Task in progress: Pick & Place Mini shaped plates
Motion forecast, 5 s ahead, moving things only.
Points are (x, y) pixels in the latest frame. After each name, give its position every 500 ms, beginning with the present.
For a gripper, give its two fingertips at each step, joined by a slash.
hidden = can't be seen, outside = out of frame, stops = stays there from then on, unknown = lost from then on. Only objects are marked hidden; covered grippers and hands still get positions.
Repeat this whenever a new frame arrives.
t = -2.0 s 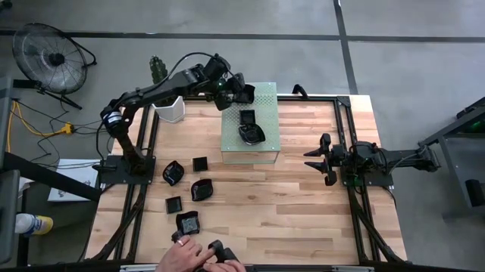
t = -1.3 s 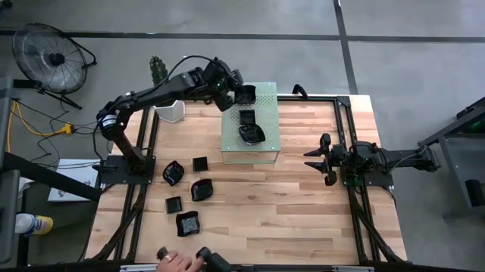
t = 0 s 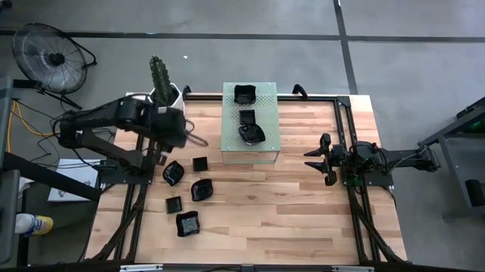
robot's left gripper: (180, 136)/(178, 143) (169, 162)/(168, 169) (164, 177)/(166, 183) (170, 201)/(173, 207) (172, 216)/(176, 221) (171, 222)/(176, 226) (176, 218)/(183, 223) (174, 221)/(182, 226) (175, 222)/(183, 227) (177, 224)/(182, 227) (180, 224)/(183, 226)

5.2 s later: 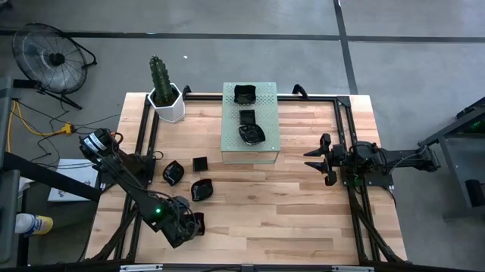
black flared square dish: (193, 224) (199, 227) (201, 228) (203, 227) (208, 220) (220, 203) (237, 182) (248, 158) (238, 122) (228, 86) (243, 77)
robot's left gripper: (182, 224)/(186, 226) (191, 225)/(194, 227) (191, 225)/(195, 227) (193, 227)/(193, 227) (202, 216)/(202, 216) (213, 202)/(213, 202) (230, 183)/(230, 183) (247, 156)/(247, 156) (235, 123)/(235, 123) (222, 81)/(222, 81) (236, 76)/(236, 76)

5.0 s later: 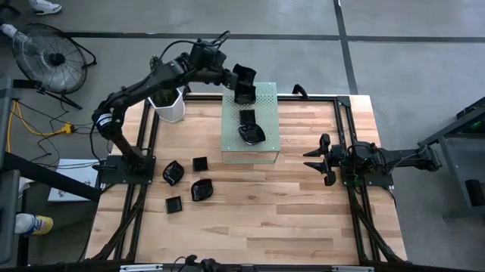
black flared square dish: (243, 77) (248, 85) (246, 88) (245, 91) stops
robot's left gripper: (236, 76)/(236, 76) (240, 85)/(240, 85) (234, 89)/(234, 89) (234, 90)/(237, 89) (234, 90)/(238, 89) (233, 87)/(237, 88) (219, 81)/(222, 85) (194, 90)/(196, 95) (181, 103)/(182, 109) (167, 123)/(168, 129) (171, 141)/(172, 145)

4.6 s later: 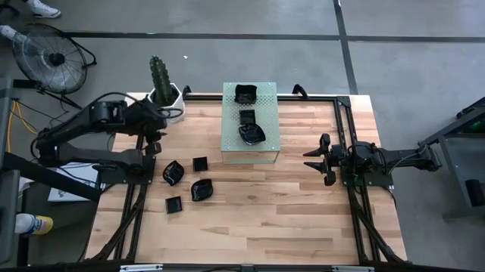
robot's left gripper: (164, 127)/(165, 132) (173, 143)/(175, 148) (186, 151)/(187, 155) (195, 152)/(196, 157) (196, 156)/(196, 161) stops

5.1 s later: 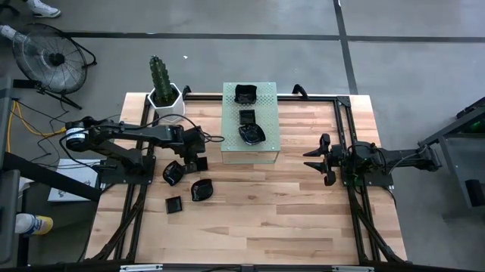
small black square plate: (200, 164) (201, 165) (201, 165) (201, 159) (202, 153) (209, 144) (221, 134) (232, 123) (241, 119) (250, 116) (256, 114)
robot's left gripper: (197, 157)/(197, 158) (197, 159)/(197, 159) (197, 159)/(197, 159) (199, 152)/(199, 152) (199, 149)/(199, 149) (199, 135)/(199, 135) (208, 125)/(208, 125) (226, 116)/(226, 116) (237, 108)/(237, 108) (240, 105)/(240, 105) (250, 113)/(250, 113)

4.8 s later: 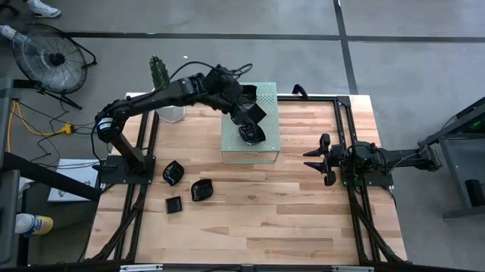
robot's left gripper: (247, 110)/(247, 110) (251, 117)/(251, 117) (250, 108)/(250, 108) (244, 106)/(244, 106) (240, 109)/(240, 109) (240, 113)/(240, 113) (239, 115)/(239, 115) (239, 115)/(239, 115) (237, 115)/(241, 115) (229, 111)/(233, 113) (207, 131)/(209, 135)

